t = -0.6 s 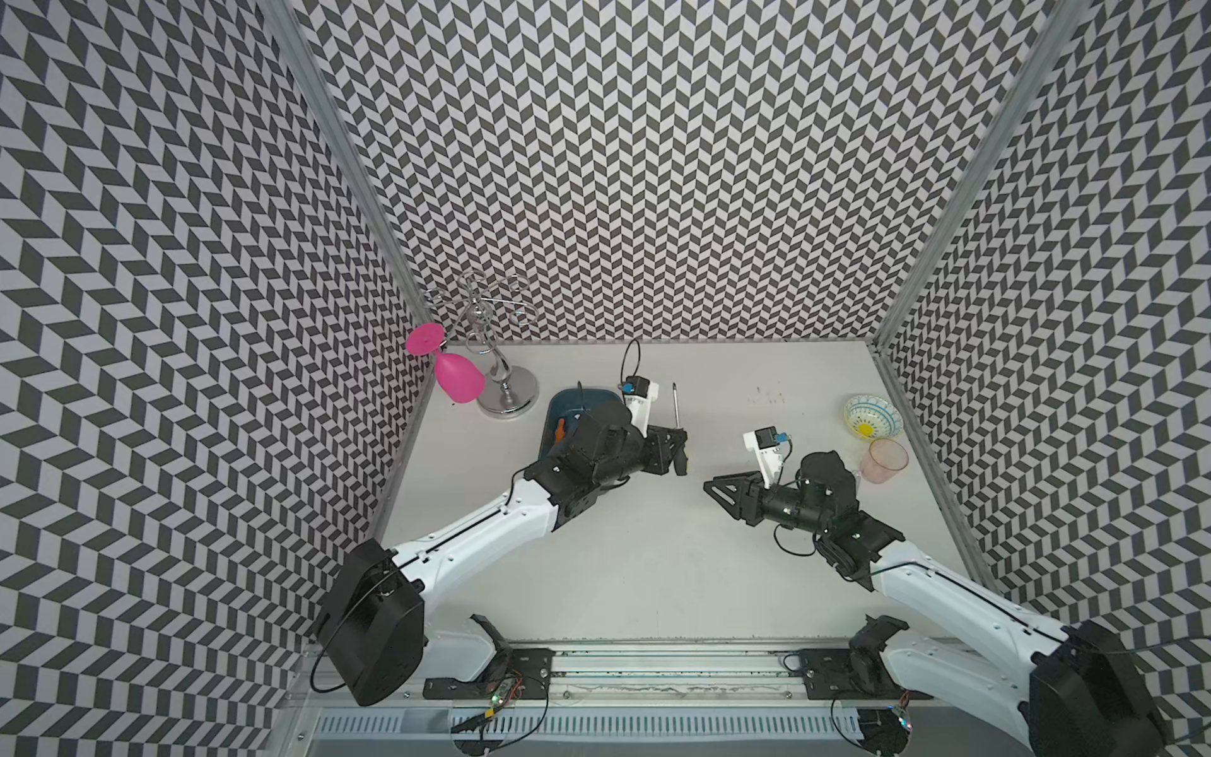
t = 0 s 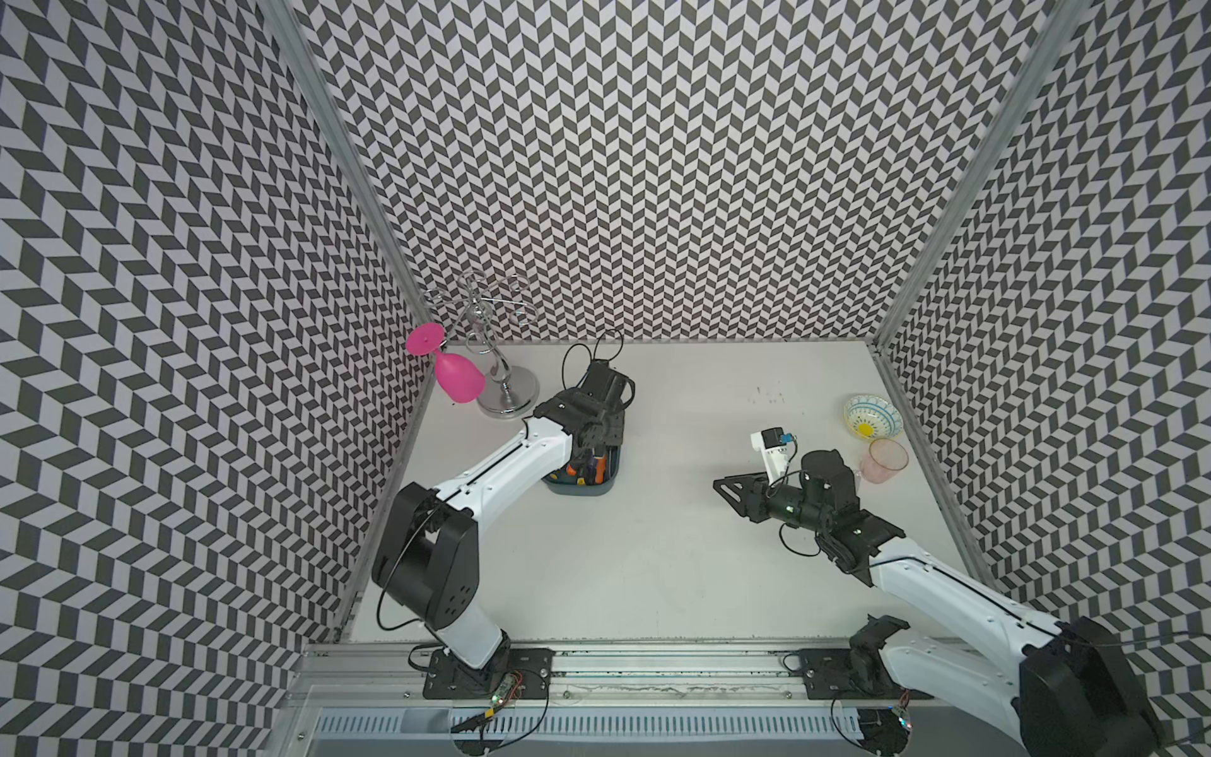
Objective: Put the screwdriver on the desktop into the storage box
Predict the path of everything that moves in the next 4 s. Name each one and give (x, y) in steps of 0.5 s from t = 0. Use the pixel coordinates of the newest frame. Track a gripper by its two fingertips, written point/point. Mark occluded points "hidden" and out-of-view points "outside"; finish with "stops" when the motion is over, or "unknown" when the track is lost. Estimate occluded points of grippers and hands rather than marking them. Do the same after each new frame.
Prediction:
robot's left gripper: (597, 422)/(604, 422) (579, 425)/(585, 426) (581, 437)/(587, 438) (573, 428)/(596, 431) (556, 419)/(603, 419) (522, 407)/(573, 403) (458, 441)/(505, 427) (476, 445)/(524, 436) (478, 441)/(525, 433)
robot's right gripper: (714, 483)/(725, 481) (718, 485)/(728, 483) (719, 485)/(730, 485) (721, 485)/(732, 485) (714, 478)/(745, 479) (758, 412)/(803, 423) (836, 410)/(889, 432) (821, 444)/(873, 459) (811, 429)/(862, 438)

